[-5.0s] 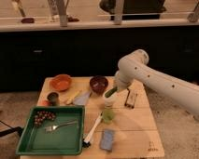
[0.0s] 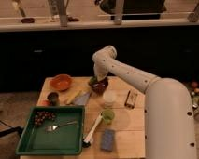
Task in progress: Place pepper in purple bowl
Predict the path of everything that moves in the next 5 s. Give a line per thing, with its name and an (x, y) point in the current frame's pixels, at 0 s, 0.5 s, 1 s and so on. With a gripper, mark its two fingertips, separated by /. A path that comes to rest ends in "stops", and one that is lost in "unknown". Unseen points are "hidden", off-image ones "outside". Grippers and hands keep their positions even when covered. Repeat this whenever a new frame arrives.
robot's right gripper: (98, 80)/(97, 79) (98, 80)/(98, 78) (99, 79)/(98, 78) (100, 81)/(98, 76) (100, 80)/(98, 77) (99, 79)/(99, 78) (100, 78)/(99, 77) (99, 78)/(98, 77) (98, 79)/(98, 78) (100, 83)/(97, 75) (102, 86)/(96, 71)

